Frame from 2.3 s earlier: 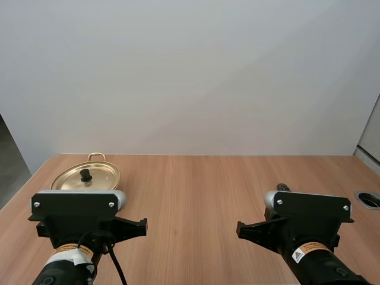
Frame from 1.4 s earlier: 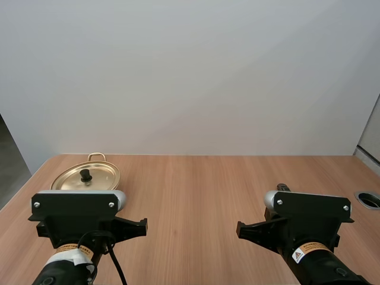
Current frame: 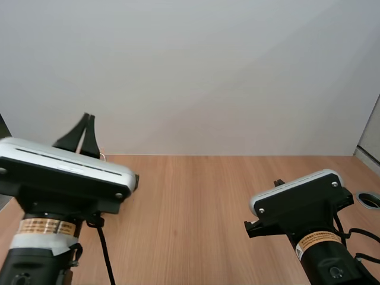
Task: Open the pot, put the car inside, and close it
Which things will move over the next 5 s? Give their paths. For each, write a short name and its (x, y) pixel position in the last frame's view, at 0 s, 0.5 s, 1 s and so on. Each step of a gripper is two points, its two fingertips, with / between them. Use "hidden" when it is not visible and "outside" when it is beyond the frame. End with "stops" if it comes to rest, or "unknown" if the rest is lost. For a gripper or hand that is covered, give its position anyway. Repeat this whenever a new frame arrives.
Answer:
gold lid with black knob: hidden (85, 182) (85, 182) (85, 182) (85, 182) (85, 182) (85, 182) (85, 182) (84, 184) (89, 182) (64, 130)
robot's left gripper: (91, 119)/(91, 119) (68, 61)/(68, 61) (56, 46)/(56, 46) (33, 102)/(69, 121) (39, 103)/(74, 122) (66, 130)/(101, 135) (62, 163)/(95, 166) (75, 170)/(105, 174) (79, 171)/(108, 175) (88, 171)/(100, 173) (67, 124)/(80, 126)
robot's right gripper: (281, 184)/(281, 184) (299, 122)/(299, 122) (303, 108)/(303, 108) (287, 119)/(316, 110) (278, 109)/(310, 97) (275, 125)/(309, 117) (283, 142)/(316, 131) (283, 142)/(316, 131) (284, 144)/(317, 132) (284, 144)/(317, 132) (274, 138)/(306, 128)

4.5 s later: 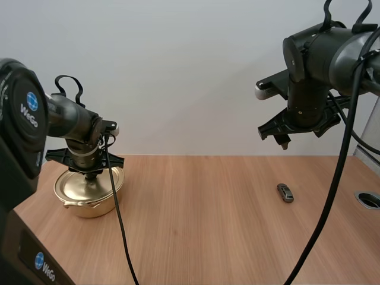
gold lid with black knob: (89, 182) (64, 130) (39, 77) (34, 70) (34, 75) (33, 79) (33, 81) (31, 81) (26, 79) (16, 69) (7, 59)
dark gray toy car: (285, 193) (285, 193) (285, 193) (285, 193) (285, 193) (285, 193) (285, 193) (285, 194) (276, 190) (231, 165) (185, 141)
robot's left gripper: (88, 171)/(100, 173) (67, 124)/(80, 126) (26, 37)/(45, 43) (24, 44)/(44, 49) (24, 46)/(44, 51) (24, 51)/(43, 56) (23, 54)/(43, 59) (23, 55)/(43, 60) (12, 48)/(34, 54) outside outside
robot's right gripper: (284, 144)/(317, 132) (274, 138)/(306, 128) (273, 155)/(302, 149) (285, 172)/(313, 171) (280, 176)/(308, 176) (282, 188)/(308, 184) (277, 198)/(303, 196) (281, 202)/(293, 201) (279, 187)/(290, 186) (244, 139)/(255, 138) (173, 129)/(184, 127)

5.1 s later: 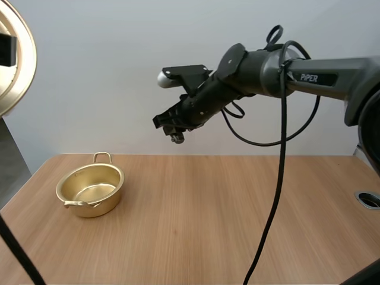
gold lid with black knob: (5, 57) (3, 45) (1, 21) (1, 24) (1, 24) (1, 24) (1, 23) (1, 23) (5, 87) (68, 131) (84, 153)
dark gray toy car: (176, 136) (147, 166) (110, 168) (101, 173) (97, 180) (94, 191) (91, 195) stops
robot's left gripper: outside outside outside outside outside outside outside outside outside (64, 113)/(80, 115) (85, 134)/(98, 135)
robot's right gripper: (164, 132)/(176, 129) (137, 165)/(147, 158) (97, 167)/(107, 158) (85, 167)/(95, 160) (88, 185)/(97, 178) (87, 187)/(97, 180) (70, 199)/(86, 179) (91, 152)/(94, 148) (159, 106)/(159, 106) (233, 60)/(233, 60) outside

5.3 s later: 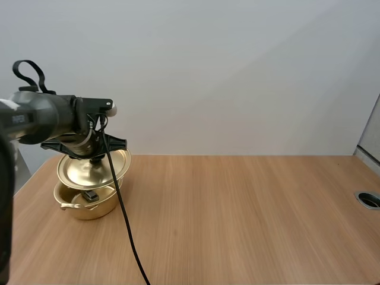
gold lid with black knob: (94, 166) (94, 171) (85, 175) (87, 179) (88, 181) stops
robot's left gripper: (92, 153)/(104, 153) (91, 158)/(102, 158) (83, 165)/(94, 165) (85, 168)/(96, 168) (87, 174)/(98, 174) (87, 175)/(98, 175) (77, 166)/(105, 169) (60, 114)/(91, 122) (59, 106)/(88, 117) (78, 81)/(78, 81) (99, 87)/(99, 87)
robot's right gripper: outside outside outside outside outside outside outside outside outside (332, 32)/(332, 32) (298, 100)/(298, 100)

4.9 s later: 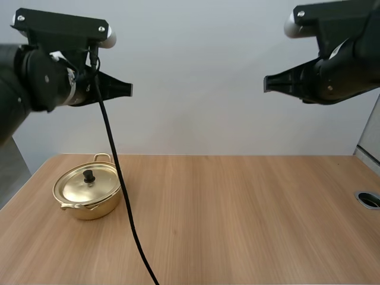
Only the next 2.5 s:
robot's left gripper: (97, 83)/(97, 83) (97, 105)/(97, 105) (106, 183)/(106, 183) (107, 202)/(107, 202) stops
robot's right gripper: (305, 90)/(305, 90) (281, 160)/(281, 160) (277, 173)/(277, 173) (288, 190)/(288, 190) (282, 205)/(282, 205) (274, 211)/(274, 211)

